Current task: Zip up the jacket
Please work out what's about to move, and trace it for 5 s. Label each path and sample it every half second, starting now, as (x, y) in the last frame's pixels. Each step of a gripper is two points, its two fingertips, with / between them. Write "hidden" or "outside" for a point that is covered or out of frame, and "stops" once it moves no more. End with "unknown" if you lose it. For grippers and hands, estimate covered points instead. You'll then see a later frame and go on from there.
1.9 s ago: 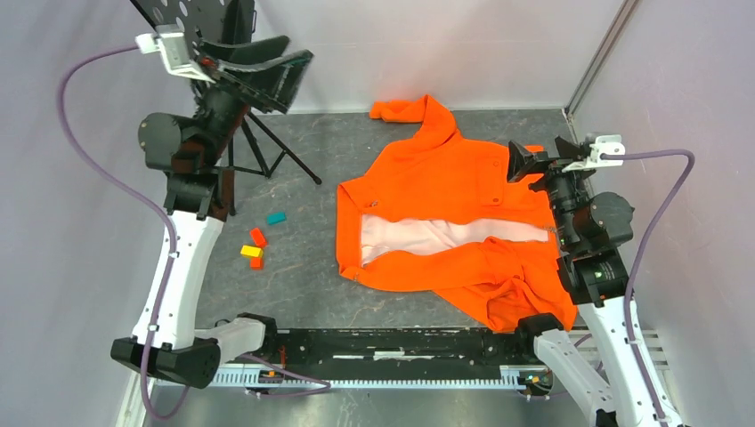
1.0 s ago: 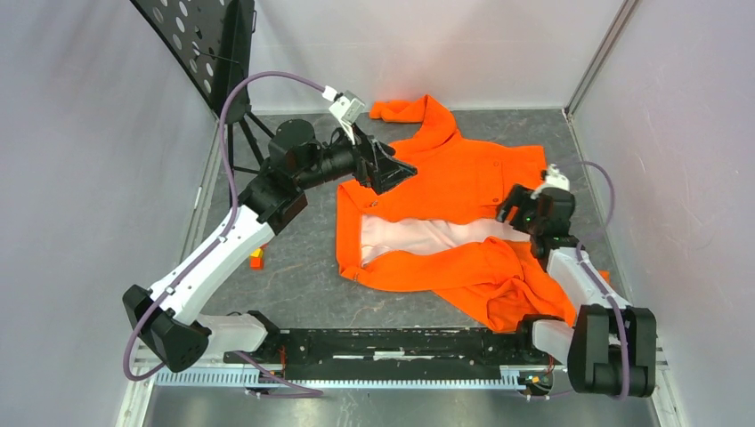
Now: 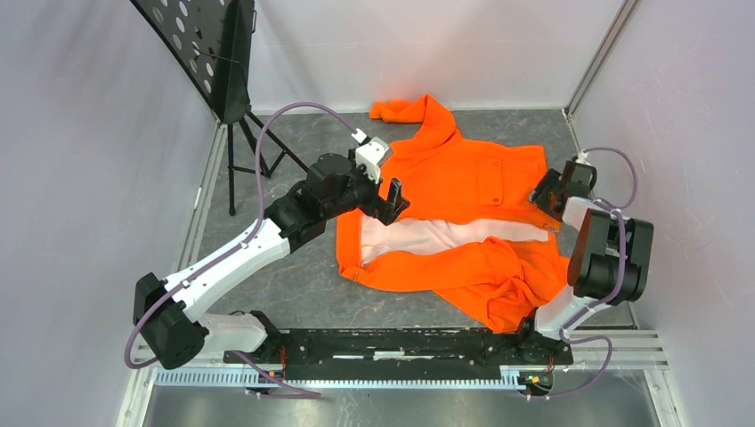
robot's left gripper: (382, 181)/(408, 201) (380, 183)/(407, 202) (385, 189)/(411, 209) (398, 198)/(422, 216) (416, 199)/(439, 213) (453, 185)/(472, 196) (470, 179)/(477, 183) (474, 169)/(473, 178) (453, 174)/(463, 168) (469, 177)/(485, 170) (471, 186)/(480, 182)
robot's right gripper: (530, 197)/(546, 208) (484, 178)/(501, 183) (518, 175)/(537, 183) (521, 193)/(535, 201) (525, 193)/(528, 195) (502, 185)/(502, 185) (498, 188)/(498, 188) (476, 184)/(476, 184) (474, 188)/(474, 188) stops

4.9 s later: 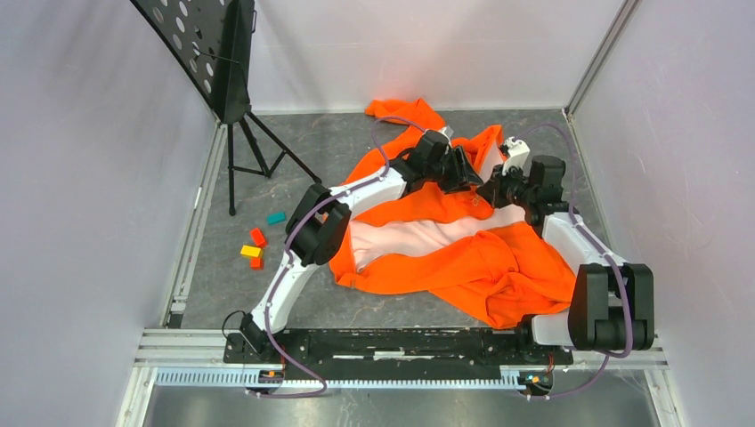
robot's right gripper: (478, 189)/(478, 189) (470, 192)/(482, 189) (523, 198)/(541, 206) (538, 226)/(551, 236) (533, 223)/(548, 236) (533, 219)/(544, 231) (534, 221)/(540, 229) (540, 212)/(540, 212) (510, 203)/(510, 203) (492, 208)/(492, 208) (482, 210)/(482, 210)

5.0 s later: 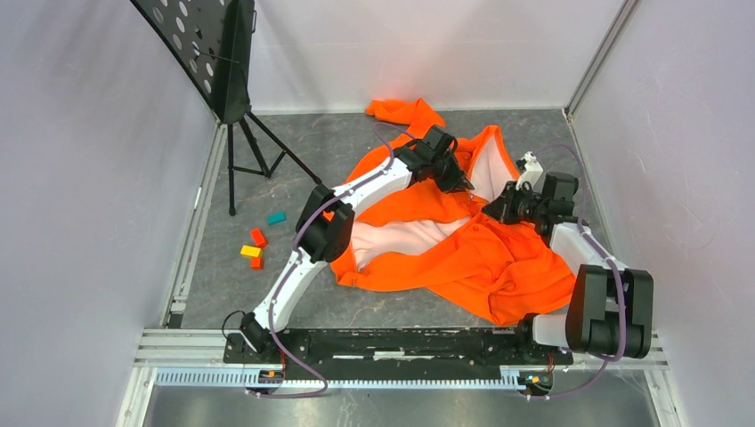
robot's right gripper: (483, 209)/(483, 209) (481, 205)/(481, 205) (478, 204)/(478, 204) (477, 205)/(477, 205) (476, 207)/(476, 207) (475, 205)/(475, 205) (476, 208)/(476, 208) (474, 208)/(474, 208) (474, 208)/(474, 208) (473, 206)/(473, 206) (470, 199)/(470, 199)

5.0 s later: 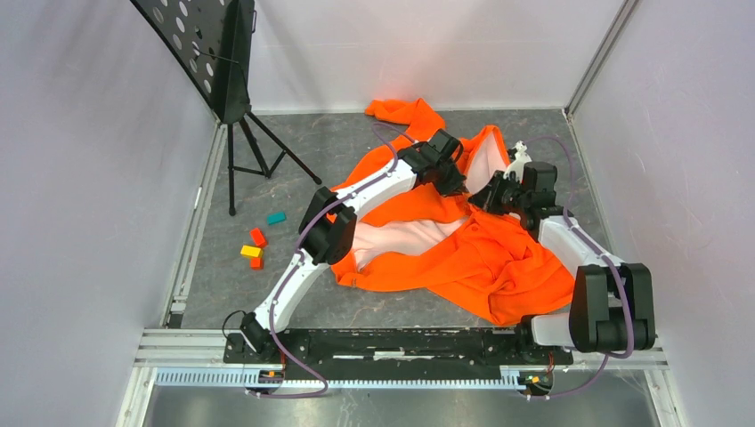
robot's left gripper: (467, 192)/(467, 192) (469, 191)/(469, 191) (471, 186)/(471, 186) (457, 180)/(474, 172) (450, 159)/(451, 161) (457, 188)/(454, 193) (463, 184)/(461, 190) (472, 185)/(469, 192) (471, 188)/(468, 192) (470, 191)/(469, 193) (470, 195)/(469, 196)

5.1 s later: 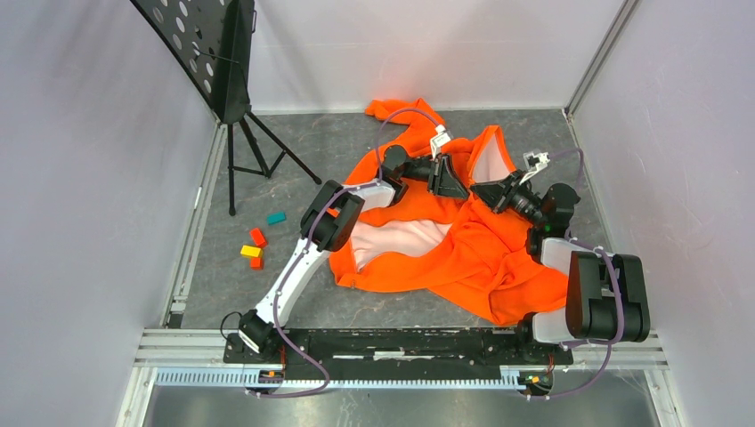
robot's left gripper: (470, 195)/(469, 197) (471, 195)/(470, 195) (472, 194)/(472, 194) (457, 201)/(457, 201) (420, 215)/(420, 215) (382, 230)/(382, 230) (349, 231)/(349, 231) (323, 234)/(337, 239) (327, 235)/(347, 243) (280, 210)/(298, 247) (182, 137)/(230, 186)
robot's right gripper: (471, 186)/(471, 186) (471, 186)/(471, 186) (474, 182)/(474, 182) (488, 170)/(488, 170) (525, 179)/(525, 179) (544, 203)/(544, 203) (556, 204)/(556, 204) (548, 202)/(560, 208) (497, 193)/(532, 195) (511, 150)/(555, 134) (564, 139)/(620, 129)

